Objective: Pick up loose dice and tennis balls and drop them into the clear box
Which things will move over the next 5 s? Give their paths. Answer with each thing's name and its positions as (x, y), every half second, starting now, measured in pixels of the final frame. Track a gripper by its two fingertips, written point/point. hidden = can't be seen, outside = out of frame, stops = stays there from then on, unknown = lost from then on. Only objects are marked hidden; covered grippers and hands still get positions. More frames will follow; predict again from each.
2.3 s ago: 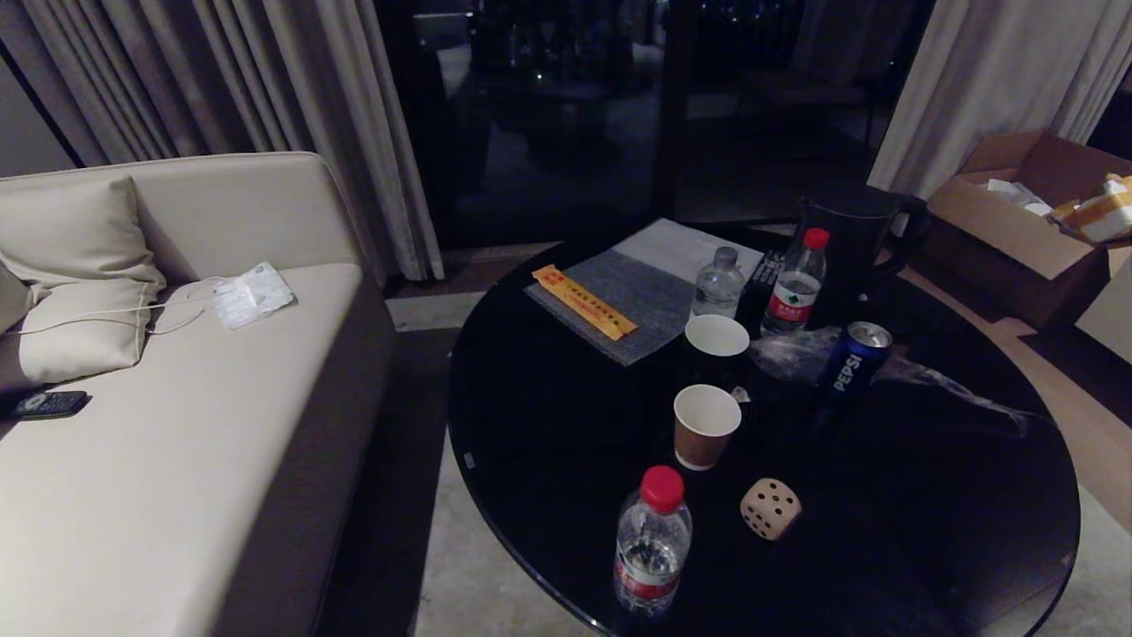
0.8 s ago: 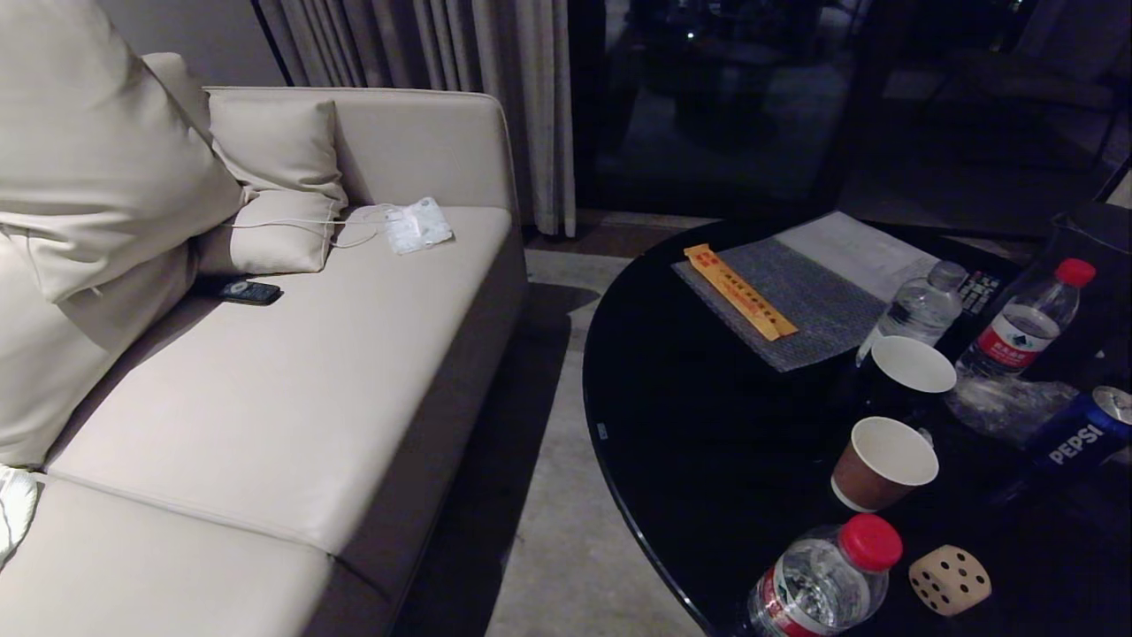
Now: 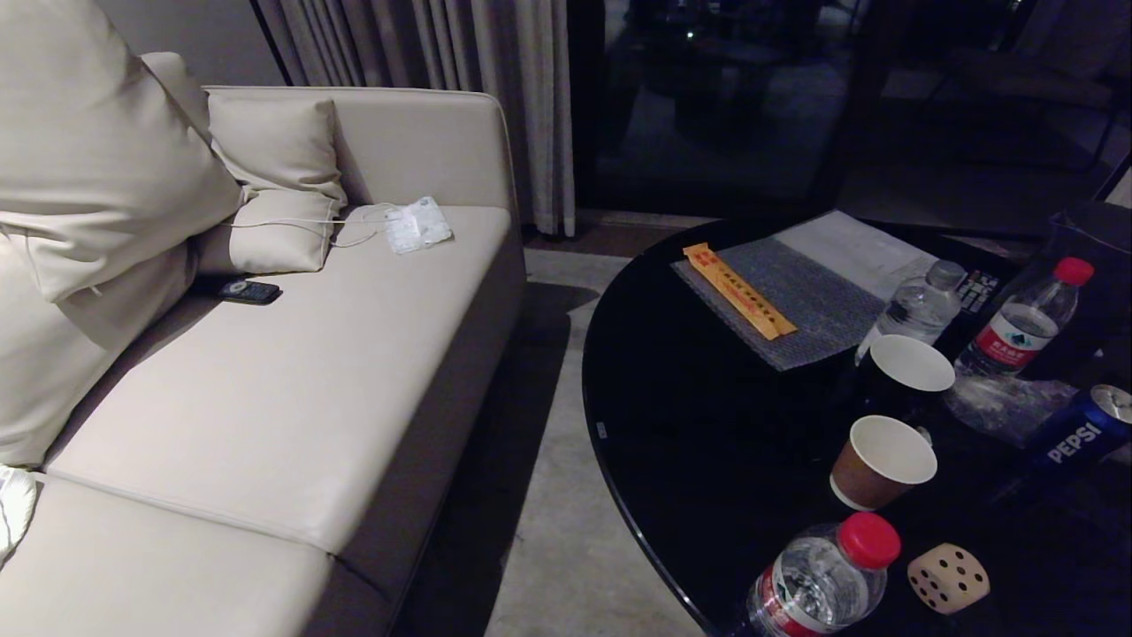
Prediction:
beige die with black dots: (948, 579) (948, 579) (948, 579) (948, 579) (948, 579) (948, 579) (952, 579) (968, 570) (1006, 543) hidden hidden
robot's right gripper: outside (981, 522)/(999, 521) (962, 538)/(1026, 516) (935, 562)/(1006, 530) (911, 580)/(983, 548) (899, 574)/(970, 543) (924, 576)/(962, 555) (941, 569)/(975, 550) (974, 534)/(1018, 519) (1061, 570)/(1120, 563) outside

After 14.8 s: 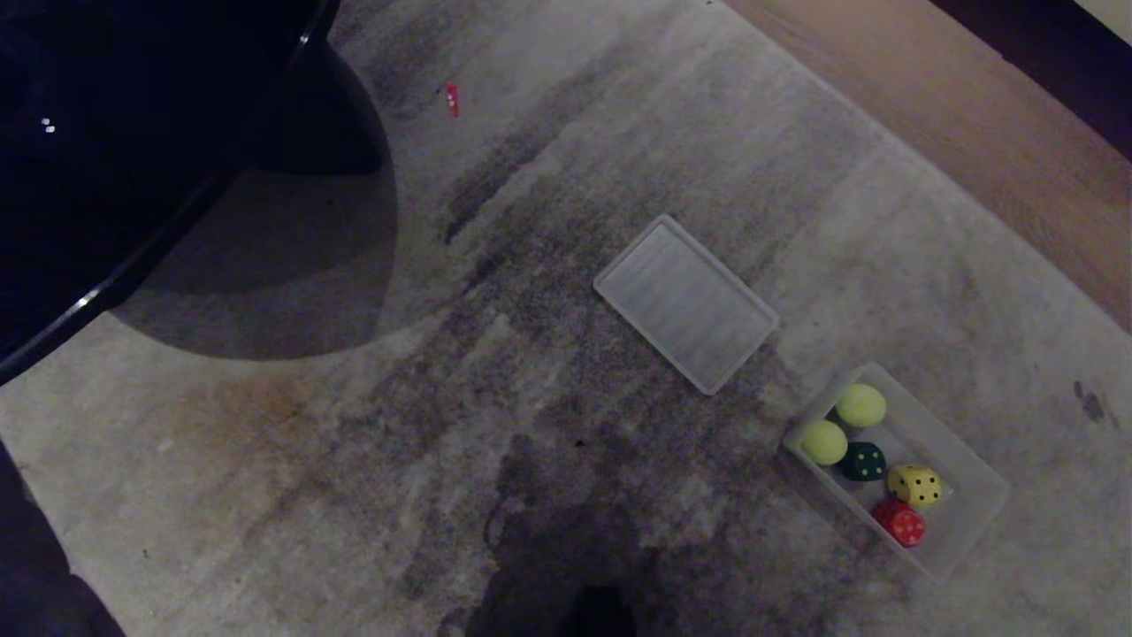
beige die with black dots: hidden hidden hidden hidden hidden (1088, 509) (1011, 425) (975, 398) (971, 414) stops
robot's right gripper: outside outside outside outside outside (1059, 471)/(1123, 488) (1015, 420)/(1069, 441) (1009, 413)/(1086, 445) (1046, 408)/(1130, 442) outside outside

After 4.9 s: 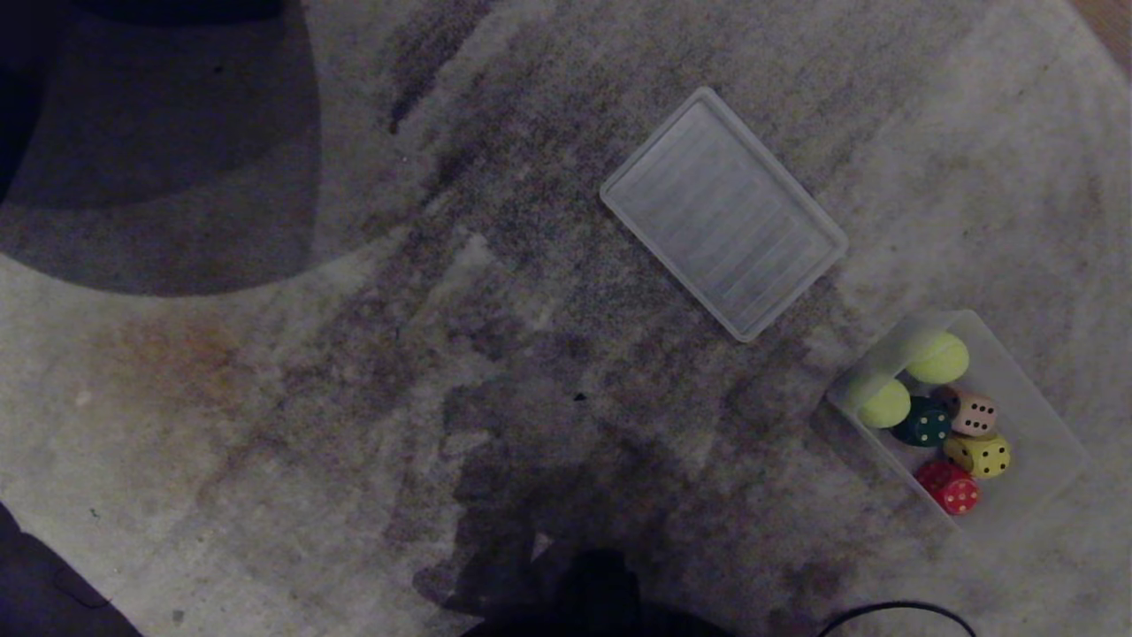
beige die with black dots: (971, 414) (971, 414) (971, 414) (964, 417) (941, 425) (918, 438) (900, 453) (894, 469) (889, 485) (886, 506) (899, 536)

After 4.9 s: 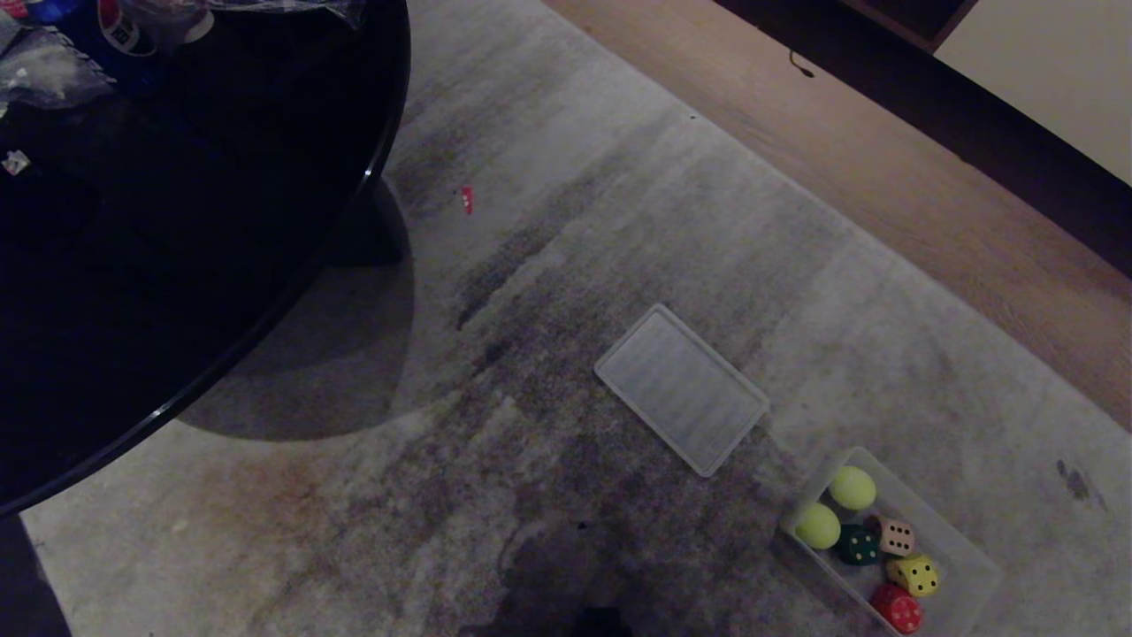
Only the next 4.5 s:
beige die with black dots: (893, 536) (914, 535) (926, 532) stops
robot's right gripper: outside outside outside outside (1092, 487)/(1094, 488) (892, 400)/(894, 401) (830, 428)/(831, 429) (798, 421)/(829, 442) (796, 413)/(841, 443) (796, 409)/(850, 443)

